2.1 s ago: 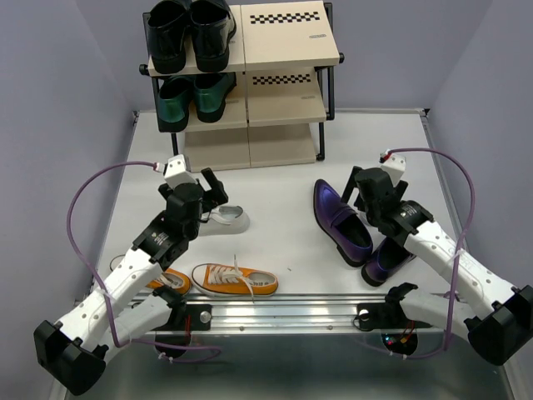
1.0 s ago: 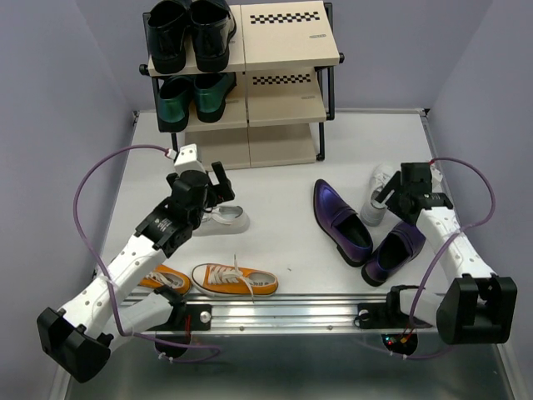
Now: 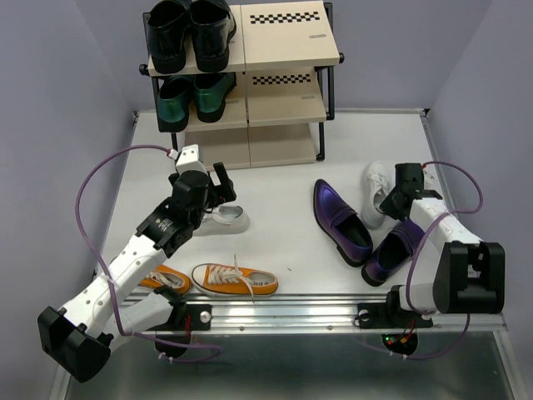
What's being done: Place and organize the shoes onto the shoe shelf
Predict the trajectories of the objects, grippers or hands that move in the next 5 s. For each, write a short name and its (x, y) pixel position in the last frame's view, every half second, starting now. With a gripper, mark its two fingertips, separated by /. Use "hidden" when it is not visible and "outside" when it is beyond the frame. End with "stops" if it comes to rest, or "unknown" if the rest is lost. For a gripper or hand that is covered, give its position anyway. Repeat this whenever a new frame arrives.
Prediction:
white sneaker: (376, 195) (394, 156) (396, 89) (385, 32) (348, 33) (311, 34) (302, 29) (316, 22) (319, 22) (316, 27) (313, 33)
robot's right gripper: (386, 212)/(386, 212) (406, 178)/(406, 178) (428, 93)/(428, 93) (392, 60)/(392, 60) (338, 60)/(338, 60) (326, 61)/(326, 61) (325, 53)/(325, 53) (338, 39)/(338, 39) (337, 40)/(337, 40) (332, 37)/(338, 40) (321, 17)/(354, 33)

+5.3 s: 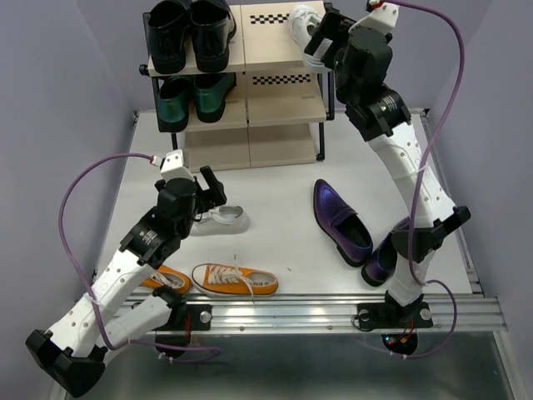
white sneaker: (211, 221) (211, 221) (211, 221) (211, 221) (211, 221) (211, 221) (211, 221) (211, 221) (211, 221) (213, 220) (248, 212)
robot's left gripper: (192, 191)/(221, 184) (192, 192)/(221, 184) (193, 192)/(222, 184) (193, 192)/(222, 184) (193, 192)/(221, 184) (194, 197)/(222, 188) (198, 214)/(223, 201) (224, 220)/(245, 210) (231, 208)/(249, 198) (237, 207)/(237, 207) (269, 218)/(269, 218)
robot's right gripper: (313, 28)/(347, 41) (305, 45)/(340, 49) (299, 54)/(330, 54) (305, 51)/(329, 53) (305, 45)/(330, 49) (306, 40)/(341, 47) (363, 57)/(400, 66) (356, 96)/(390, 104) (351, 106)/(385, 112) (349, 113)/(382, 119) (348, 119)/(381, 126)

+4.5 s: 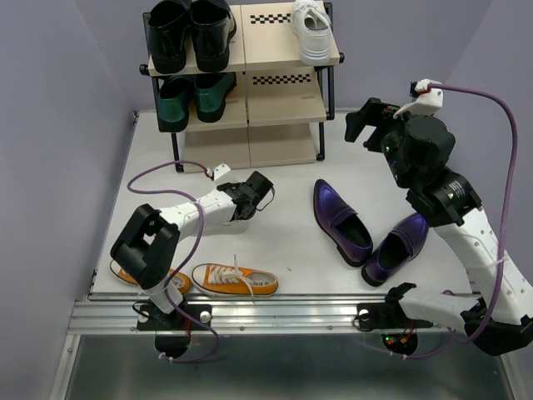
white sneaker: (211, 221) (245, 213) (269, 214) (273, 216) (273, 216) (273, 216) (272, 214) (269, 217) (270, 218) (270, 219) (274, 214)
robot's left gripper: (235, 208)/(237, 206) (266, 217)/(266, 217) (285, 221)/(297, 226) (290, 215)/(316, 224) (269, 233)/(297, 227) (272, 236)/(292, 229) (275, 232)/(276, 232) (262, 228)/(284, 231) (274, 224)/(289, 227) (278, 233)/(286, 235) (287, 228)/(287, 228)
robot's right gripper: (349, 113)/(382, 119) (348, 119)/(381, 125) (359, 123)/(393, 131) (365, 123)/(399, 132) (365, 125)/(399, 133) (363, 126)/(397, 134) (361, 127)/(395, 135) (359, 128)/(393, 136) stops

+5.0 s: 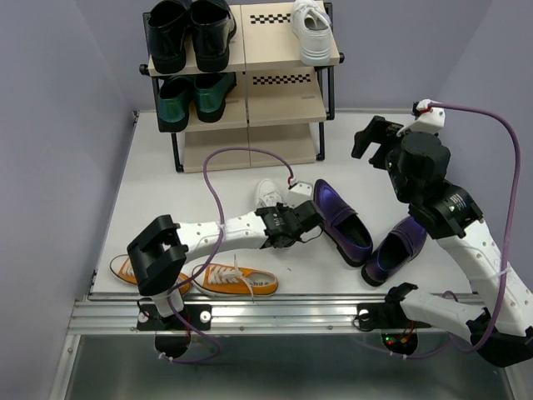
white sneaker: (274, 213) (285, 212) (296, 213) (296, 213) (296, 213) (296, 213) (293, 206) (291, 156) (288, 76) (279, 45) (274, 31)
robot's left gripper: (289, 227)/(289, 227) (309, 223)/(315, 224) (287, 206)/(308, 208) (218, 196)/(238, 190) (219, 198)/(239, 192) (220, 197)/(239, 191) (218, 199)/(238, 193) (197, 182)/(217, 173) (193, 186)/(213, 177) stops
robot's right gripper: (357, 132)/(391, 140) (360, 141)/(393, 148) (356, 157)/(389, 164) (311, 201)/(335, 199) (310, 221)/(325, 219) (307, 227)/(316, 226) (311, 227)/(312, 227) (316, 172)/(316, 171) (318, 98)/(318, 98) (304, 74)/(304, 74) (292, 53)/(292, 53)

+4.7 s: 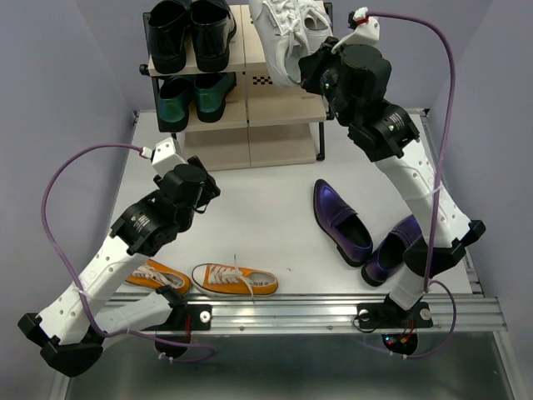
white sneaker: (277, 34) (272, 30) (268, 25) (267, 27) (266, 30) (265, 40) (266, 41) (266, 41) (266, 41) (265, 38) (267, 34)
robot's right gripper: (302, 58)/(302, 58) (291, 49)/(291, 49) (284, 47)/(284, 47) (287, 47)/(287, 47) (284, 41)/(288, 43) (278, 20)/(297, 30) (274, 22)/(309, 29) (260, 51)/(296, 49) (260, 64)/(285, 60) (262, 60)/(287, 59) (265, 52)/(290, 55)

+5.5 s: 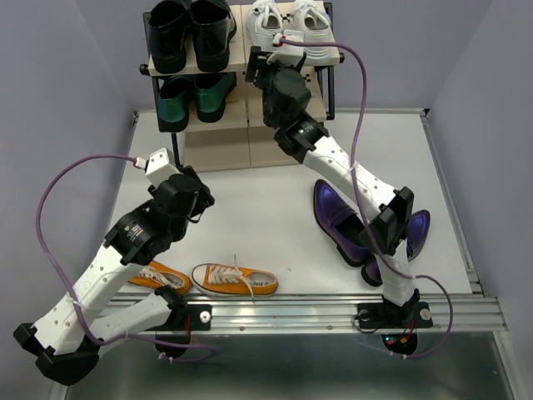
purple loafer: (342, 223) (342, 223) (342, 223) (342, 223) (342, 223) (342, 223) (342, 223) (335, 222) (309, 218) (284, 218) (286, 220)
robot's left gripper: (188, 197)/(207, 188) (187, 197)/(206, 188) (187, 198)/(207, 188) (191, 195)/(211, 186) (198, 194)/(217, 186) (198, 193)/(218, 185) (198, 191)/(218, 183) (200, 188)/(220, 181) (191, 174)/(211, 166) stops
robot's right gripper: (254, 51)/(281, 52) (250, 52)/(284, 54) (269, 38)/(307, 40) (317, 130)/(351, 132) (350, 200)/(379, 206) (349, 220)/(372, 227) (348, 230)/(365, 237) (356, 239)/(356, 239) (315, 234)/(315, 234) (294, 228)/(309, 226) (300, 240)/(316, 239)

